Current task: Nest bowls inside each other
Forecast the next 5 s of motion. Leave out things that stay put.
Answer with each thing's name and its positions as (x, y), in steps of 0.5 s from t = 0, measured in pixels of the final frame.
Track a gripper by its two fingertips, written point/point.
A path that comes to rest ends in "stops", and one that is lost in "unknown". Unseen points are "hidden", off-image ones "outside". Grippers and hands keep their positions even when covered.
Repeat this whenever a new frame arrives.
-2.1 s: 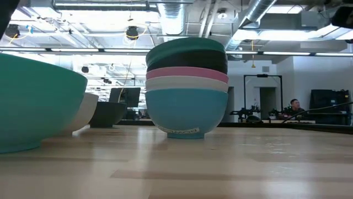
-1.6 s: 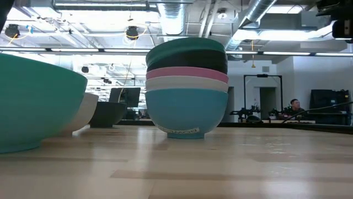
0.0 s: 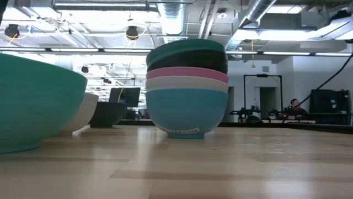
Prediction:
orange bowl: hidden hidden hidden hidden hidden (351, 64) (298, 17) (225, 6) (192, 32) (186, 55) (192, 65)
black bowl: (187, 78) (187, 78) (187, 78) (187, 78) (187, 78) (187, 78) (187, 78) (187, 78) (187, 78) (187, 79) (193, 83)
green bowl: (186, 68) (186, 68) (186, 68) (186, 68) (186, 68) (186, 68) (186, 68) (186, 68) (186, 68) (187, 70) (192, 75)
robot's right gripper: outside outside outside outside outside outside (302, 25)/(302, 26) (220, 17)/(220, 18) (189, 53)/(189, 54) (197, 58)/(198, 60) (199, 60)/(203, 64)

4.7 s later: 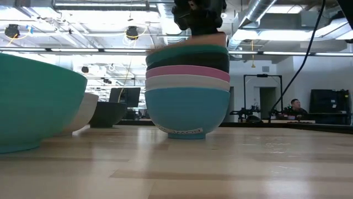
orange bowl: (188, 62) (195, 67) (197, 71) (197, 74) (197, 72) (197, 72) (197, 72) (197, 72) (197, 70) (197, 68) (197, 66)
blue bowl with label: (188, 112) (196, 114) stops
white bowl: (188, 101) (196, 103) stops
pink bowl: (188, 91) (196, 95) stops
black bowl: (188, 80) (196, 85) stops
green bowl: (187, 71) (196, 77) (198, 78) stops
robot's left gripper: outside outside outside outside outside outside outside outside outside outside (128, 34)/(128, 34)
robot's right gripper: (196, 57)/(199, 61) (192, 39)/(198, 45) (202, 45)/(208, 50) (207, 62)/(209, 63) (203, 56)/(206, 59) (186, 42)/(188, 49) (184, 46)/(185, 49) (183, 50)/(183, 52) (177, 49)/(178, 52) (169, 56)/(170, 60) (186, 33)/(188, 35)

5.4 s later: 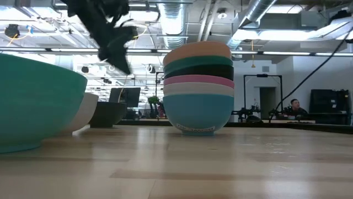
black bowl: (105, 114) (105, 114) (105, 114) (105, 114) (105, 114) (105, 114) (105, 114) (106, 113) (107, 112) (117, 98) (160, 34)
robot's left gripper: (128, 75)/(130, 74) (107, 94)/(110, 92) (110, 98)/(114, 97) (112, 85)/(116, 85) (109, 103)/(112, 104) (112, 102)/(115, 104) (113, 103)/(114, 104) (117, 103)/(119, 104) (106, 111)/(108, 114) (113, 109)/(113, 109) (161, 22)/(161, 22)
robot's right gripper: outside outside/(247, 4) (242, 0)/(248, 7) (243, 3)/(249, 8) (245, 4)/(251, 10) (246, 4)/(252, 10) (246, 4)/(252, 10) (246, 4)/(252, 10) (246, 4)/(252, 10) (246, 5)/(252, 11) (256, 10)/(262, 14)

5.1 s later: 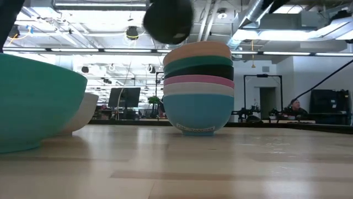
orange bowl: (197, 66) (197, 66) (195, 68) (188, 69) stops
black bowl: (168, 21) (189, 34) (190, 43) (186, 53) (186, 56) (185, 49) (185, 49) (185, 49) (185, 50) (186, 56) (187, 63)
white bowl: (63, 113) (63, 113) (63, 113) (63, 113) (63, 113) (63, 113) (63, 113) (63, 113) (63, 113) (56, 113) (46, 112)
blue bowl with label: (199, 114) (199, 114) (195, 114) (189, 114) stops
white bowl: (199, 104) (199, 104) (195, 104) (189, 103) stops
pink bowl: (199, 97) (199, 97) (195, 96) (189, 96) stops
black bowl: (199, 87) (199, 87) (195, 86) (189, 86) stops
green bowl: (199, 78) (199, 78) (195, 78) (189, 78) stops
robot's left gripper: (176, 8)/(176, 8) (190, 29)/(190, 29) (187, 38)/(187, 38) (179, 49)/(179, 49) (180, 43)/(179, 42) (157, 9)/(158, 8) (103, 60)/(107, 59) (102, 76)/(108, 74) (94, 86)/(113, 84) (98, 83)/(118, 82) (62, 87)/(79, 92)
robot's right gripper: (260, 10)/(267, 13) (281, 3)/(288, 7) (289, 0)/(296, 6) (299, 1)/(307, 7) (298, 1)/(305, 7) (297, 1)/(304, 7) outside/(305, 6) (298, 1)/(306, 6) outside/(305, 4) outside outside

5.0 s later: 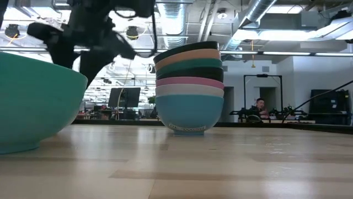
orange bowl: (189, 71) (189, 71) (189, 71) (189, 71) (189, 71) (191, 72) (195, 75) stops
black bowl: (187, 63) (187, 63) (187, 63) (187, 63) (187, 63) (189, 65) (193, 69) stops
white bowl: (46, 112) (46, 112) hidden (122, 29) (176, 25) (190, 39) (191, 57) (192, 56) (192, 59) stops
green bowl: (189, 80) (189, 80) (189, 80) (189, 80) (189, 80) (192, 81) (196, 83) stops
robot's left gripper: (62, 87)/(79, 92) (57, 107)/(64, 110) (59, 93)/(60, 93) outside (186, 21)/(186, 20) (184, 31)/(184, 31) (187, 52)/(186, 52) (187, 40)/(186, 39) (159, 3)/outside (69, 27)/(84, 23) outside
robot's right gripper: outside outside outside outside/(310, 0) outside/(314, 2) outside/(314, 2) outside/(314, 2) outside/(314, 2) outside/(314, 2) outside/(315, 1) outside

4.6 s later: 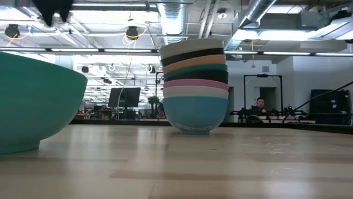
green bowl: (23, 103) (23, 103) (17, 97) (16, 103) (16, 103) (81, 56) (147, 9) (181, 23) (192, 42) (194, 47) (195, 48)
robot's left gripper: (51, 28)/(64, 25) outside outside (1, 66)/(2, 66) outside outside (120, 2)/(120, 2) (168, 29)/(169, 29) (171, 49)/(171, 49) (169, 54)/(170, 54) (170, 41)/(175, 38)
robot's right gripper: outside outside outside outside/(310, 4) outside/(309, 5) outside/(308, 5) outside/(304, 6) outside/(308, 3) outside stops

